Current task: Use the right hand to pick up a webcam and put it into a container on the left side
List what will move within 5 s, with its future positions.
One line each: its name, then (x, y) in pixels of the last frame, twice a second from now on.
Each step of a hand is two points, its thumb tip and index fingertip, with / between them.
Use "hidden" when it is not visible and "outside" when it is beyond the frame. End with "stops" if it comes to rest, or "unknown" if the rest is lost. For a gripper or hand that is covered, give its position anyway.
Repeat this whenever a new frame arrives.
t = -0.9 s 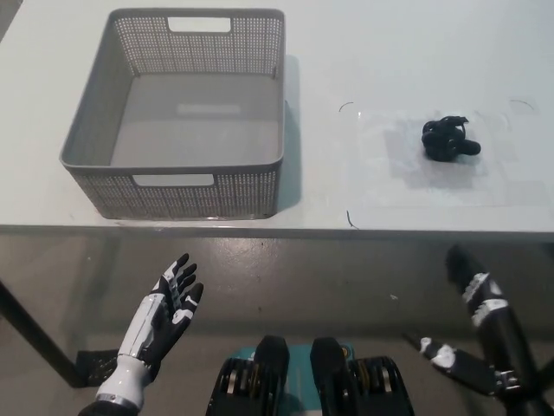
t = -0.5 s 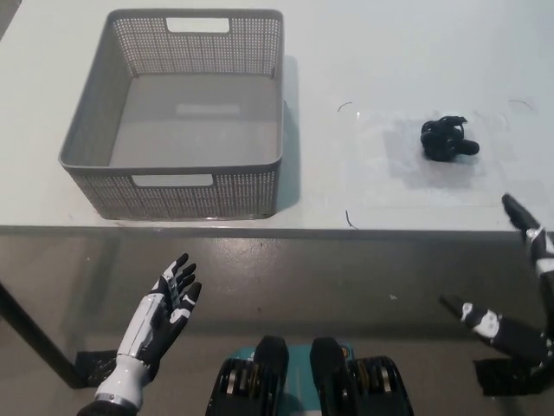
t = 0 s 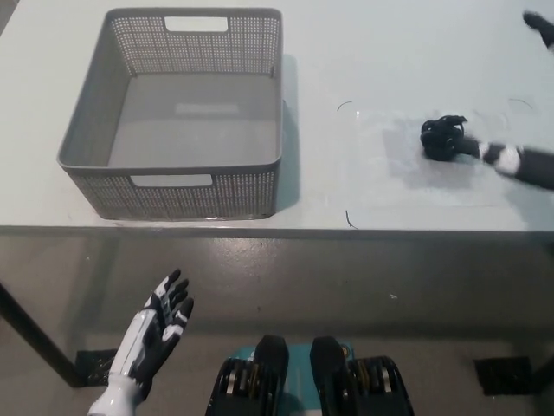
black webcam with bundled cable: (450, 139) (450, 139) (450, 139) (450, 139) (450, 139) (452, 137) (451, 135) (453, 139) (454, 140) (457, 139) (454, 111)
left robot hand: (190, 299)/(178, 270) (183, 319)/(171, 291) (183, 329)/(170, 300) (182, 336)/(170, 307) (181, 339)/(169, 310) (182, 340)/(170, 310) (184, 338)/(170, 307) (183, 335)/(171, 304) (183, 333)/(171, 303) stops
right robot hand: (456, 144)/(525, 15) (416, 65)/(472, 0) (395, 100)/(430, 38) (393, 134)/(415, 75) (439, 154)/(457, 96) (459, 155)/(478, 97) (454, 151)/(474, 93) (422, 140)/(442, 85) (432, 163)/(448, 115) (453, 158)/(458, 118) (454, 132)/(456, 91)

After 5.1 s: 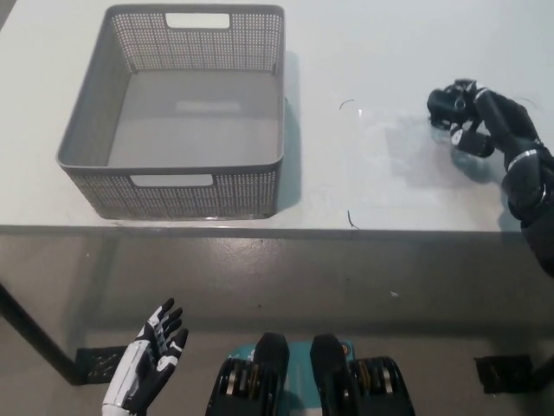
black webcam with bundled cable: (454, 105) (453, 3) hidden hidden (171, 42) (190, 100) (192, 141) (197, 153) stops
left robot hand: (185, 329)/(172, 299) (186, 330)/(173, 299) (189, 331)/(175, 300) (198, 335)/(185, 302) (211, 328)/(198, 293) (216, 320)/(203, 285) (219, 320)/(207, 284) (220, 320)/(209, 281) (218, 320)/(209, 281) (222, 318)/(210, 283) (206, 320)/(206, 283)
right robot hand: (454, 126)/(455, 85) (454, 20)/(455, 0) (358, 0)/(360, 0) (222, 3)/(228, 0) (180, 67)/(188, 20) (201, 119)/(195, 75) (197, 147)/(191, 90) (194, 131)/(201, 76) (221, 0)/(247, 0) (329, 0)/(364, 0) (387, 227)/(430, 114)

